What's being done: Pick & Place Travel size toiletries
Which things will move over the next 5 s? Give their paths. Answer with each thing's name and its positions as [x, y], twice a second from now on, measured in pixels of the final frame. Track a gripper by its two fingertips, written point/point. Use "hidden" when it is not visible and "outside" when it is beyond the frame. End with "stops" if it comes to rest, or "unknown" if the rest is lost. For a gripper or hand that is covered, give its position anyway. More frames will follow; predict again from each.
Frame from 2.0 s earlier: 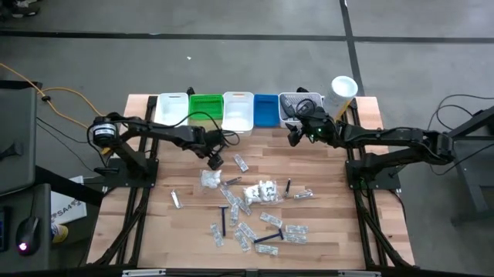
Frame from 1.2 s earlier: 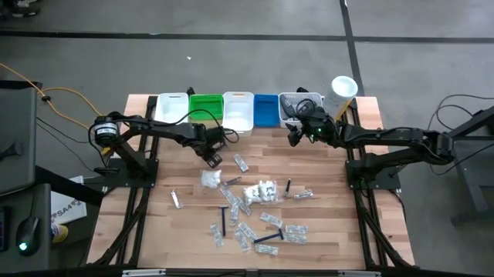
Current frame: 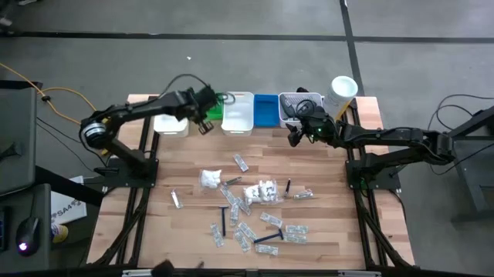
robot's left gripper: [200, 113]/[201, 113] [200, 103]/[200, 104] [201, 103]/[202, 104] [200, 102]/[200, 103] [198, 104]/[199, 105] [199, 102]/[200, 106] [201, 101]/[203, 108] [206, 111]/[208, 118] [204, 114]/[207, 121] [199, 122]/[202, 129] [206, 151]/[207, 159]
robot's right gripper: [286, 123]/[294, 116] [287, 120]/[296, 112] [287, 119]/[296, 112] [287, 120]/[296, 112] [288, 120]/[296, 113] [288, 120]/[296, 113] [287, 122]/[295, 115] [286, 135]/[293, 126] [284, 148]/[289, 138] [292, 181]/[293, 170] [291, 185]/[292, 173]

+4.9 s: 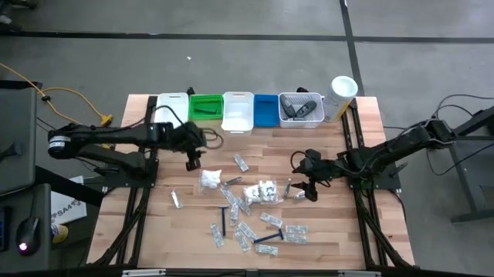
small silver sachet: [217, 235] [217, 235] [217, 235] [217, 235] [217, 235] [217, 235] [217, 235] [216, 235] [216, 235] [213, 235] [207, 235]
robot's left gripper: [205, 145]/[206, 152] [214, 171]/[214, 178] [224, 189]/[223, 197] [226, 193]/[230, 199] [222, 201]/[228, 205] [225, 210]/[232, 212] [223, 212]/[230, 214] [220, 213]/[227, 215] [219, 217]/[224, 218] [221, 217]/[223, 217] [213, 172]/[214, 172]
robot's right gripper: [291, 184]/[292, 172] [293, 189]/[293, 176] [297, 197]/[296, 184] [300, 202]/[300, 189] [300, 199]/[300, 186] [301, 199]/[302, 186] [303, 199]/[304, 186] [305, 198]/[305, 186] [305, 198]/[305, 186] [305, 198]/[305, 186] [301, 193]/[302, 181]

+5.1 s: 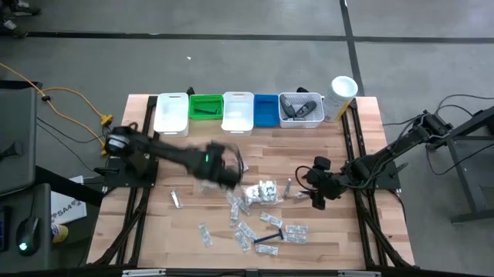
robot's left gripper: [210, 155]/[211, 155] [210, 102]/[211, 103] [203, 93]/[203, 94] [207, 98]/[208, 100] [209, 98]/[210, 103] [211, 103]/[213, 109] [228, 133]/[230, 140] [218, 137]/[220, 144] [207, 146]/[209, 152] [209, 151]/[211, 158] [209, 151]/[211, 158]
robot's right gripper: [300, 190]/[301, 178] [296, 177]/[300, 165] [296, 171]/[299, 159] [293, 163]/[298, 151] [294, 167]/[297, 156] [295, 171]/[299, 159] [297, 178]/[298, 166] [290, 195]/[288, 181] [286, 224]/[281, 211] [276, 241]/[272, 228] [276, 240]/[273, 231]

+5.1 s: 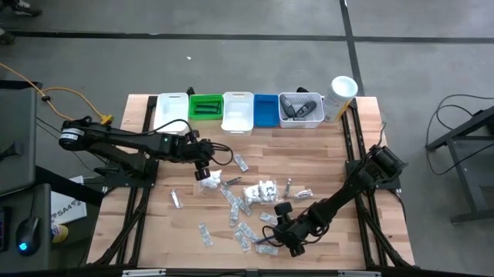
dark blue razor: [269, 238] [272, 222] [274, 205] [261, 164] [255, 150] [248, 135] [246, 131] [245, 131] [243, 132] [243, 133] [240, 127]
robot's left gripper: [209, 151]/[211, 158] [210, 151]/[211, 158] [216, 144]/[218, 151] [229, 140]/[229, 146] [229, 137]/[229, 145] [229, 123]/[231, 134] [236, 117]/[237, 127] [237, 118]/[237, 127] [236, 121]/[236, 128] [234, 126]/[234, 128] [229, 119]/[229, 120]
robot's right gripper: [278, 238]/[276, 230] [279, 233]/[278, 232] [280, 208]/[280, 207] [268, 161]/[268, 160] [261, 152]/[262, 151] [253, 135]/[254, 134] [252, 135]/[252, 134] [246, 136]/[247, 135] [244, 135]/[245, 135] [244, 136]/[245, 135] [247, 138]/[251, 126]

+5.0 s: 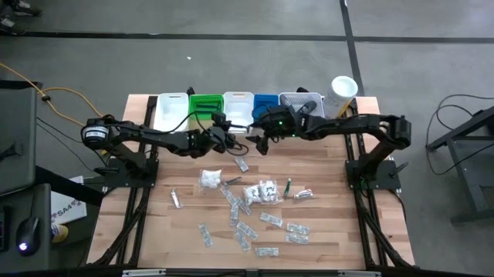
dark blue razor: [240, 127] hidden [211, 108] stops
bag of cotton balls: [210, 178] [210, 178] [210, 178] [210, 178] [210, 178] [210, 178] [210, 178] [210, 178] [210, 178] [207, 170] [203, 162]
robot's left gripper: [230, 120]/[230, 121] [205, 103]/[206, 104] [198, 104]/[199, 106] [199, 105]/[201, 108] [198, 102]/[202, 109] [199, 122]/[203, 129] [204, 151]/[205, 159] [210, 164]/[210, 177] [210, 168]/[211, 181] [211, 173]/[210, 182] [207, 175]/[207, 177]
robot's right gripper: [246, 138]/[250, 127] [257, 133]/[263, 120] [257, 133]/[263, 119] [259, 134]/[264, 120] [264, 135]/[270, 122] [269, 138]/[275, 125] stops

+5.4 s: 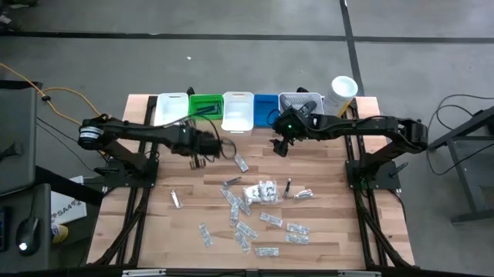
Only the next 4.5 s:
bag of cotton balls: [201, 155] [187, 130] [180, 119] [176, 117] hidden hidden hidden hidden hidden hidden
robot's left gripper: [196, 139]/[196, 141] [171, 112]/[173, 114] [172, 112]/[175, 114] [170, 109]/[179, 114] [171, 108]/[179, 113] [183, 109]/[191, 114] [188, 114]/[196, 120] [190, 117]/[196, 123] stops
robot's right gripper: [270, 140]/[276, 127] [270, 140]/[275, 127] [270, 140]/[275, 127] [270, 140]/[276, 127] [272, 142]/[277, 128] [276, 153]/[279, 139] [281, 183]/[278, 168] [272, 192]/[269, 177] [271, 192]/[270, 183] [274, 183]/[273, 182]

